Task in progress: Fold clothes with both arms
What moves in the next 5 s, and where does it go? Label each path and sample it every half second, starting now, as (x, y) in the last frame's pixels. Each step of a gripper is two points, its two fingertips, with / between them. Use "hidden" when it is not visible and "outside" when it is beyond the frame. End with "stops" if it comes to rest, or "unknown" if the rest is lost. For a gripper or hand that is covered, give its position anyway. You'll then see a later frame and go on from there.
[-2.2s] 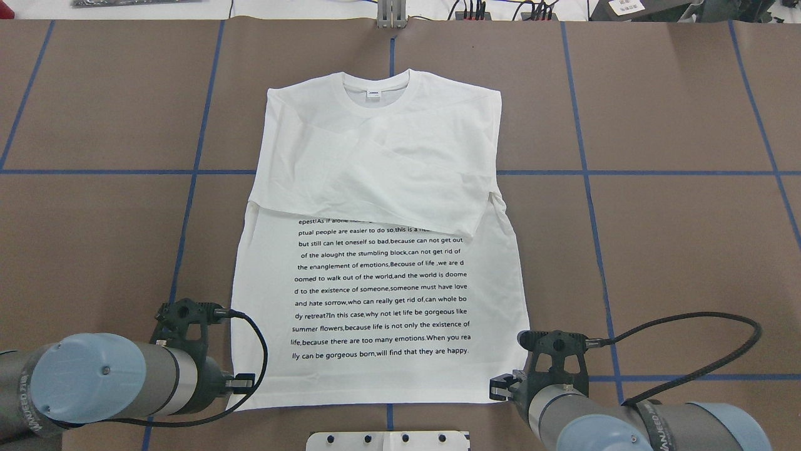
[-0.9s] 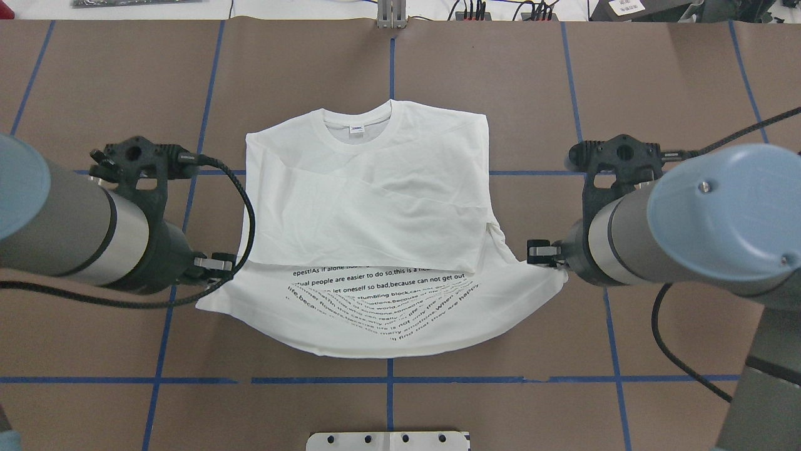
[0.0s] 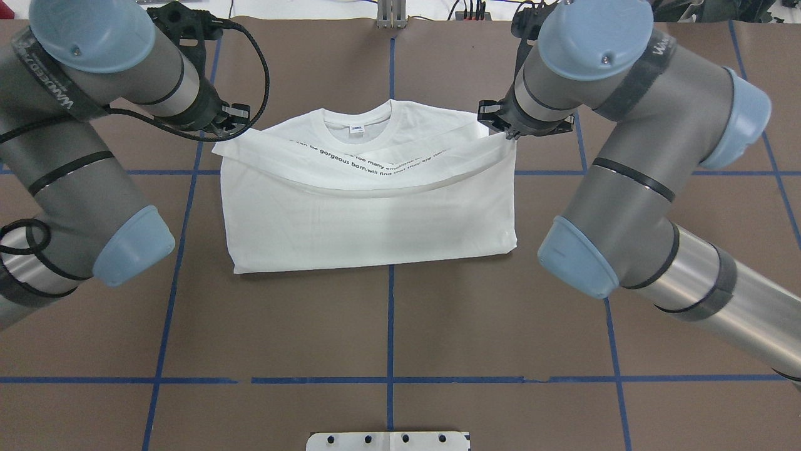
robot's left gripper: (226, 132)/(227, 132) (240, 123)/(240, 123) (232, 126)/(245, 128) (220, 159)/(264, 166) (232, 179)/(276, 183) (235, 149)/(278, 147) (235, 105)/(278, 101) (234, 86)/(277, 83) stops
robot's right gripper: (509, 134)/(511, 134) (488, 118)/(490, 118) (483, 118)/(493, 119) (465, 117)/(509, 120) (465, 117)/(511, 120) (464, 116)/(510, 119) (462, 119)/(509, 122) (435, 142)/(481, 146) (412, 169)/(457, 172) (417, 166)/(459, 165) (437, 150)/(478, 147)

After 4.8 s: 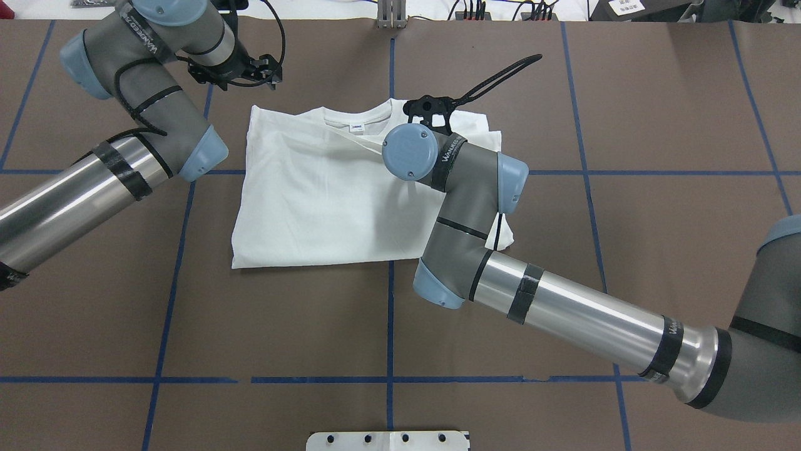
white printed T-shirt: (370, 185) (372, 184) (374, 183) (374, 183) (374, 183) (374, 183) (374, 183) (374, 183) (374, 183) (367, 186) (322, 187)
robot's left gripper: (229, 86)/(273, 86) (231, 87)/(275, 87) (226, 90)/(270, 89) (229, 114)/(273, 115) (218, 178)/(262, 181) (234, 222)/(274, 223) (247, 236)/(275, 237) (241, 246)/(267, 247) (239, 250)/(261, 251) (245, 251)/(247, 251) (179, 205)/(181, 206)
robot's right gripper: (425, 163)/(466, 160) (445, 132)/(485, 128) (437, 88)/(478, 86) (426, 83)/(470, 83) (430, 96)/(474, 97) stops

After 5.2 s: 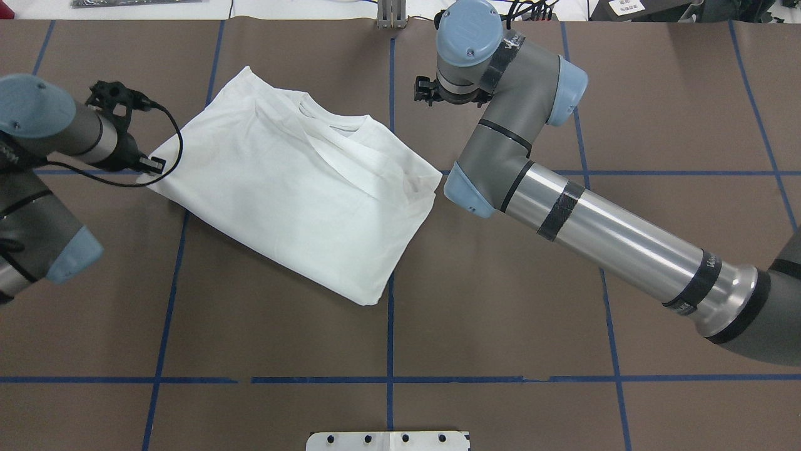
white printed T-shirt: (302, 187) (265, 159) (260, 156) (258, 154) (258, 154) (258, 154) (258, 154) (258, 154) (258, 154) (275, 157) (295, 160)
robot's left gripper: (156, 175)/(158, 175) (149, 78)/(152, 79) (138, 58)/(164, 65) (119, 65)/(164, 76) (120, 69)/(165, 79) (122, 71)/(167, 80) stops
robot's right gripper: (432, 101)/(476, 102) (426, 103)/(471, 104) (398, 123)/(442, 130) (362, 171)/(402, 189) (354, 189)/(387, 208) (357, 201)/(382, 216) (358, 206)/(379, 218) (360, 209)/(376, 217) (361, 211)/(370, 216) (366, 204)/(366, 204) (411, 201)/(411, 201)

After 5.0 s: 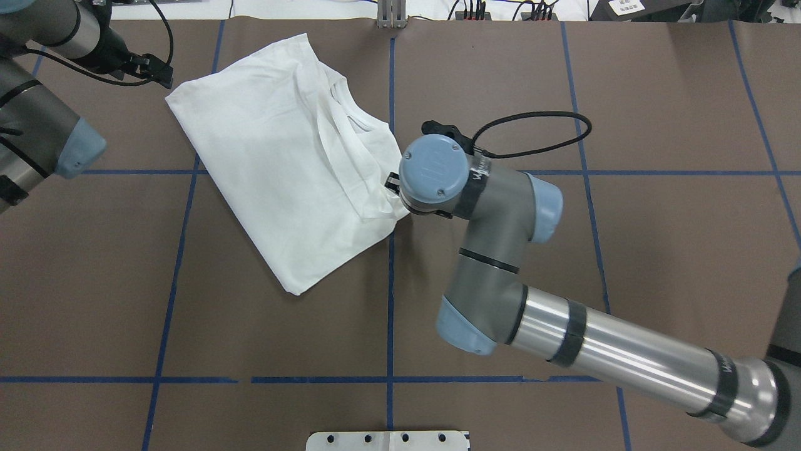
white printed T-shirt: (295, 160) (351, 207) (372, 236) (376, 242) (376, 242) (376, 242) (376, 242) (376, 242) (378, 242) stops
robot's left gripper: (125, 75)/(170, 84) (124, 78)/(169, 87) (124, 79)/(169, 88) (126, 79)/(171, 88) (127, 81)/(171, 90) (128, 82)/(172, 91) (128, 83)/(171, 91) (128, 83)/(172, 91) (128, 83)/(171, 91) (128, 83)/(172, 91) (135, 92)/(177, 101)
robot's right gripper: (415, 202)/(415, 202) (474, 270)/(475, 270) (472, 320)/(472, 321) (453, 311)/(484, 318) (416, 240)/(466, 244) (380, 226)/(422, 227) (397, 241)/(413, 240) (411, 245)/(417, 245) (449, 243)/(449, 243) (461, 241)/(476, 239) (430, 242)/(477, 236)

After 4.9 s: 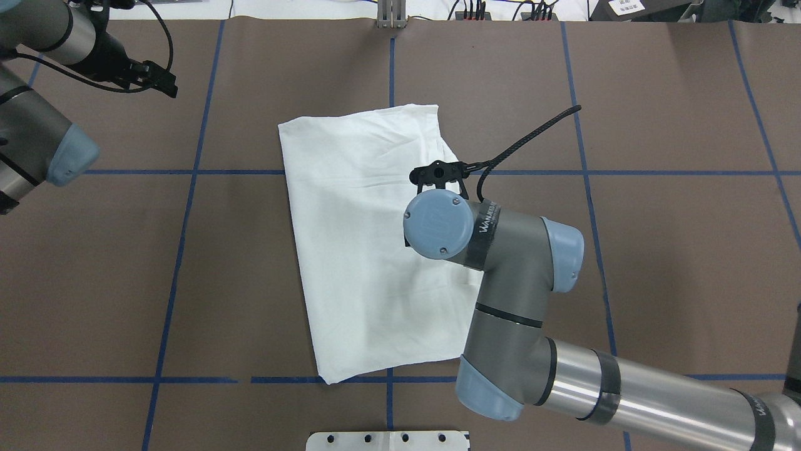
robot's left gripper: (132, 86)/(175, 94) (160, 154)/(203, 158) (230, 268)/(275, 261) (280, 344)/(326, 332) (301, 365)/(343, 354) (308, 364)/(343, 355) (310, 364)/(345, 355) (316, 363)/(345, 355) (335, 358)/(335, 358) stops
robot's right gripper: (432, 239)/(473, 234) (444, 245)/(492, 242) (451, 241)/(500, 239) (452, 241)/(500, 239) (452, 241)/(500, 239) (452, 241)/(500, 239) (452, 241)/(501, 240) (453, 242)/(501, 240) (456, 242)/(504, 241) (471, 260)/(519, 275) (456, 304)/(496, 333)

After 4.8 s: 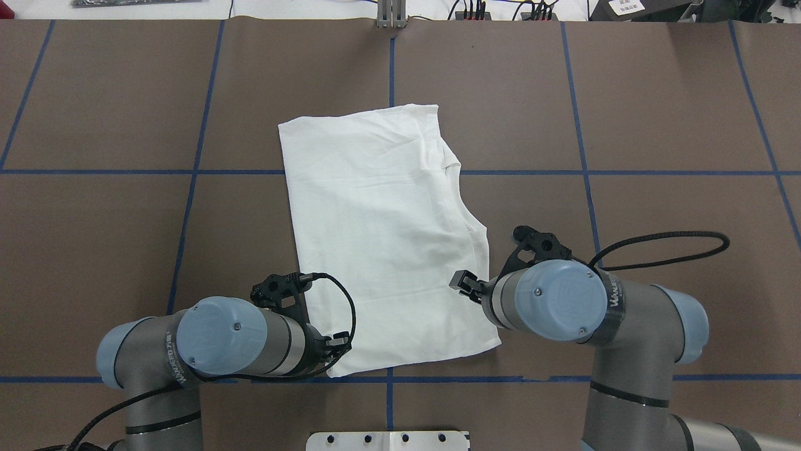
white printed T-shirt: (384, 243) (384, 243) (384, 243) (384, 243) (384, 243) (385, 248) (391, 278) (388, 279) (383, 250) (378, 236) (382, 214)
robot's left gripper: (333, 354)/(334, 354) (334, 354)/(335, 354) (335, 354)/(336, 354) (336, 354)/(336, 354) (336, 355)/(337, 354) (334, 356)/(335, 355) (312, 379)/(313, 379) (292, 324)/(292, 324) (289, 229)/(290, 229) (300, 198)/(301, 198) (307, 175)/(307, 175)
robot's right gripper: (465, 287)/(509, 310) (453, 311)/(490, 342) (453, 314)/(489, 344) (453, 315)/(481, 339) (462, 322)/(465, 326) (463, 320)/(467, 324) (473, 358)/(478, 362) (466, 323)/(471, 327) (437, 233)/(441, 237) (423, 203)/(428, 205) (426, 179)/(430, 181)

